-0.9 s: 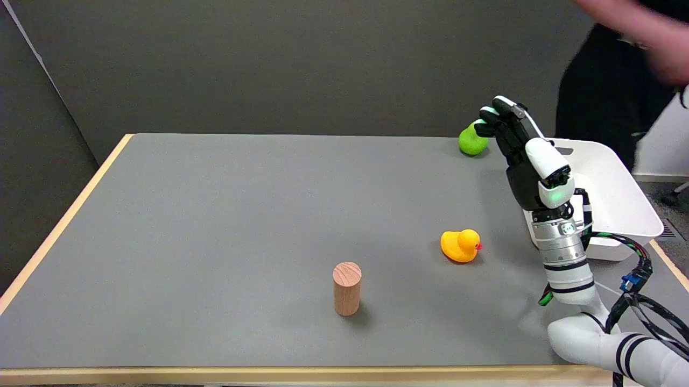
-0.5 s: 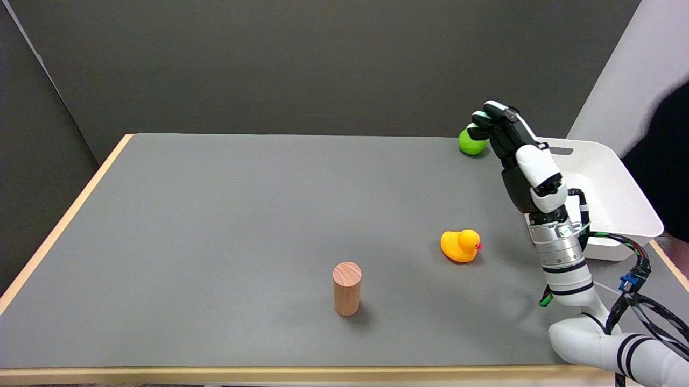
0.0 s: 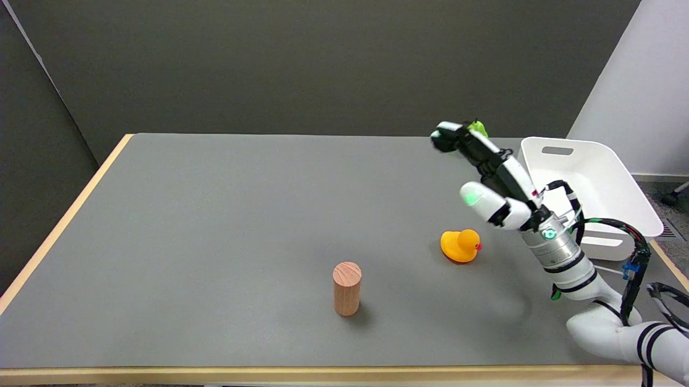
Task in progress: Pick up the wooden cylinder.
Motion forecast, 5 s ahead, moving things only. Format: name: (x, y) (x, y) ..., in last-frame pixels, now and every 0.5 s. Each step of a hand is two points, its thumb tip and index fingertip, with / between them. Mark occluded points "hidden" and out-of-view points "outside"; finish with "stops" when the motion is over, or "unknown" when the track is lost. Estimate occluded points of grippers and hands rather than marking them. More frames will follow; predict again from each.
white five-fingered robot hand: (465, 195)/(434, 133) (424, 240)/(390, 181) (399, 271)/(361, 212) (376, 292)/(340, 233) (363, 295)/(330, 239) (358, 296)/(328, 244) (357, 303)/(328, 253) (354, 304)/(328, 261) (350, 303)/(325, 260) (345, 305)/(321, 262) (343, 309)/(325, 269)

